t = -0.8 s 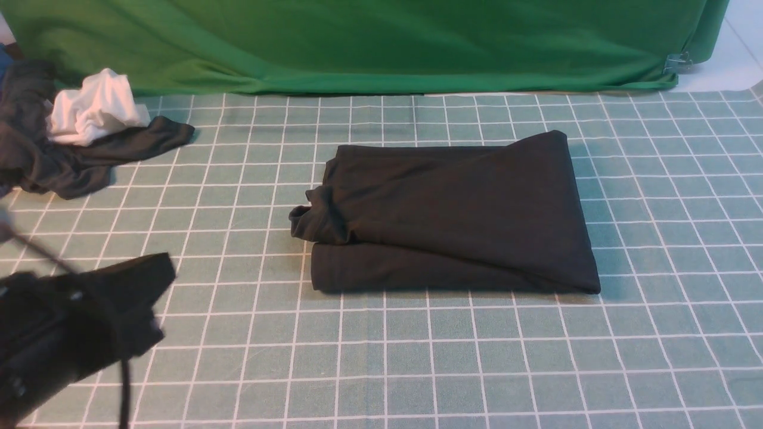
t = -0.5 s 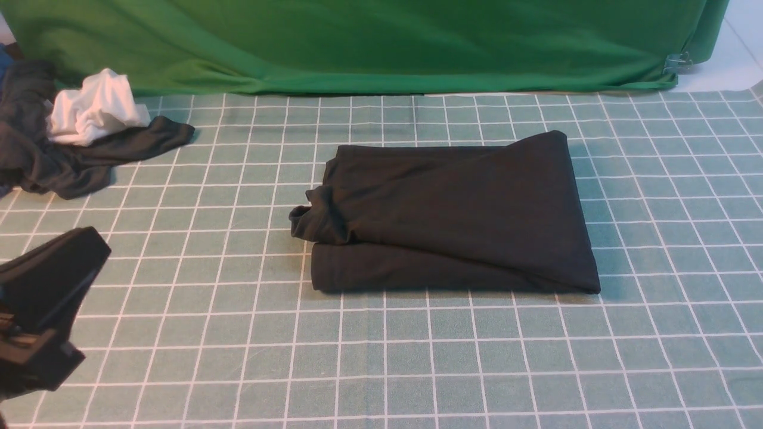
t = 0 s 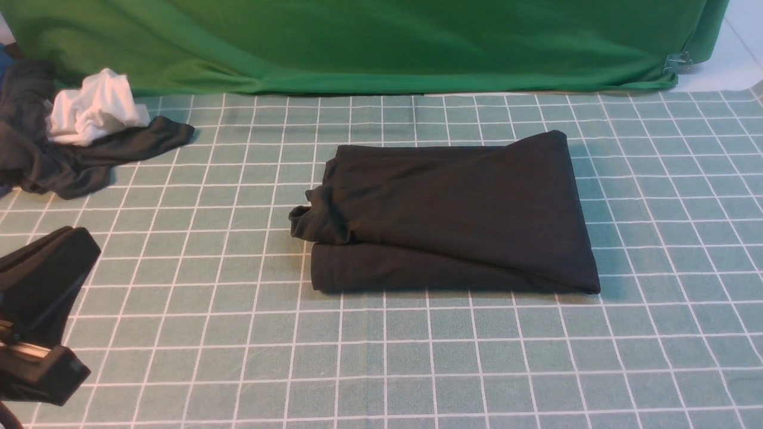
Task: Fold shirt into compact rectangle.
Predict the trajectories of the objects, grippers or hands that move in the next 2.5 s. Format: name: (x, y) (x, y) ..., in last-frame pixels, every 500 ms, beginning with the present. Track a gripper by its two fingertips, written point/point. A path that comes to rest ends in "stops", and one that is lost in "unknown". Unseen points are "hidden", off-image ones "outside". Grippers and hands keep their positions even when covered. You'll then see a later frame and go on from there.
robot's left gripper: (81, 241)/(83, 241) (37, 314)/(39, 314) (48, 359)/(50, 359) (61, 363)/(63, 363) stops

